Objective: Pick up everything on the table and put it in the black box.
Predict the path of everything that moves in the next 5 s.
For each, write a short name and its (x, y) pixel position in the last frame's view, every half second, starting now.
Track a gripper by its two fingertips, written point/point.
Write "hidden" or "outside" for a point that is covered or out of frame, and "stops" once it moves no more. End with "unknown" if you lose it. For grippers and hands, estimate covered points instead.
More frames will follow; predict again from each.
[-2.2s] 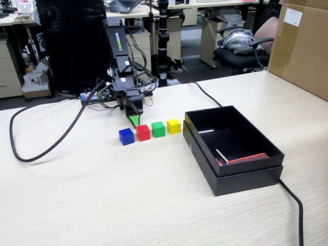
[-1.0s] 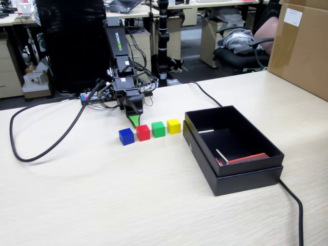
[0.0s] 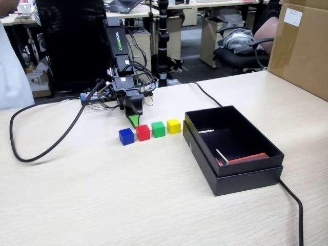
blue cube: (127, 136) (127, 136) (127, 136) (127, 136) (131, 125) (179, 101) (217, 134) (218, 140) stops
robot gripper: (136, 128)/(140, 115) (128, 119)/(129, 124) (126, 125)/(127, 133) (126, 135)/(127, 145) (130, 126)/(133, 133) (174, 105)/(185, 106) (209, 130)/(225, 134) (181, 122)/(198, 123) (141, 117)/(149, 126) (140, 128)/(147, 140) (140, 132)/(144, 142)

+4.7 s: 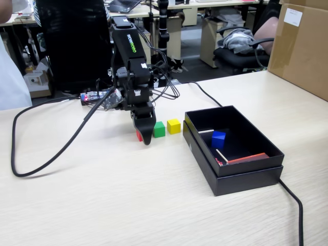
red cube: (143, 133) (141, 133) (203, 94) (207, 116) (210, 139) (211, 143) stops
green cube: (158, 129) (158, 129) (158, 129) (158, 129) (158, 129) (158, 129) (158, 129) (158, 129) (157, 126) (186, 107) (214, 113)
robot gripper: (140, 132)/(147, 145) (140, 132)/(142, 141) (196, 100)/(211, 98) (198, 112)/(216, 112) (200, 124)/(220, 125) (179, 124)/(195, 130) (153, 121)/(163, 133) (152, 126)/(159, 138) (154, 125)/(158, 136) (181, 110)/(190, 115) (208, 116)/(221, 117)

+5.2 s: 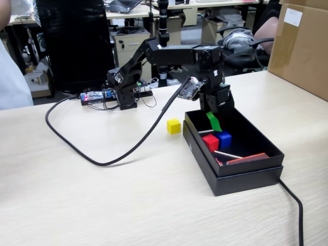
yellow cube: (174, 126) (174, 126) (174, 126) (174, 126) (174, 126) (174, 126) (174, 126) (174, 102) (185, 105) (199, 117) (210, 128)
robot gripper: (214, 126)/(227, 127) (210, 117)/(230, 119) (171, 102)/(183, 105) (158, 104)/(168, 112) (164, 115)/(175, 126) (165, 123)/(174, 136) (167, 126)/(172, 136) (168, 106)/(172, 111) (179, 111)/(184, 115) (193, 123)/(200, 128) (200, 129)/(207, 135)

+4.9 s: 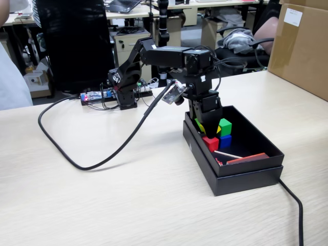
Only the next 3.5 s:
yellow cube: (210, 127) (210, 130) (210, 133) stops
robot gripper: (204, 132)/(212, 138) (182, 117)/(189, 120) (160, 101)/(167, 101) (145, 98)/(150, 95) (139, 114)/(142, 107) (134, 127)/(136, 116) stops

